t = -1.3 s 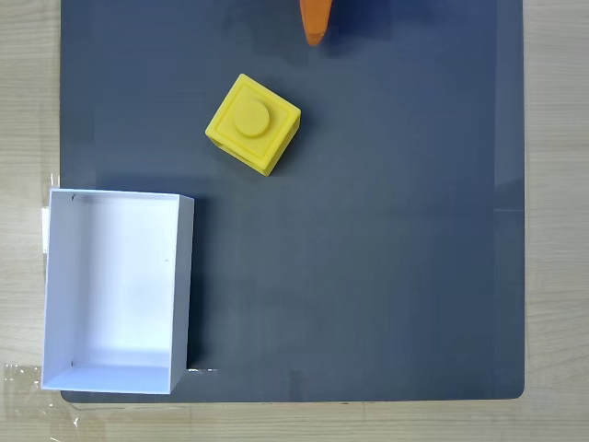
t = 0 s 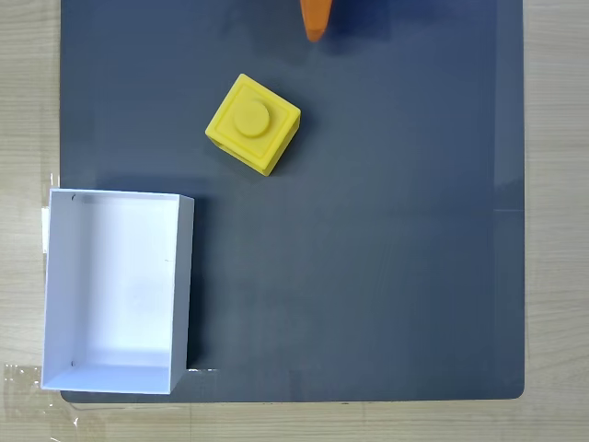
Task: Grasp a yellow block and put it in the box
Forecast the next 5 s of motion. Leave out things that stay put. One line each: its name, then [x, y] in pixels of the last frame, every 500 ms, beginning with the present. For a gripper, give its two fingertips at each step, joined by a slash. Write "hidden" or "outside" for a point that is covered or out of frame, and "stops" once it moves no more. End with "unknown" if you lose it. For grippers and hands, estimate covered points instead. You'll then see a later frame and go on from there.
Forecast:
yellow block: [253, 124] [253, 124] [253, 124] [253, 124] [253, 124] [253, 124] [253, 127] [197, 185] [106, 279] [81, 305] [96, 295]
gripper: [324, 40]/[325, 40] [370, 60]/[371, 61] [275, 47]/[276, 48] [196, 57]/[241, 106] [216, 74]/[288, 131] [238, 113]/[305, 159] [241, 116]/[275, 138] [283, 183]/[318, 217] [169, 246]/[164, 295] [75, 277]/[51, 323] [112, 267]/[98, 309]

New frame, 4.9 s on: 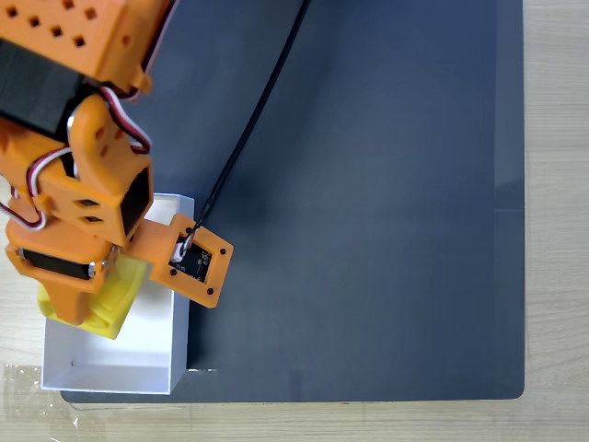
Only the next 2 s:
yellow block: [95, 289] [99, 317] [98, 308] stops
gripper: [108, 269]/[91, 310] [136, 245]/[123, 334] [116, 266]/[87, 360] outside [323, 17]/[326, 21]

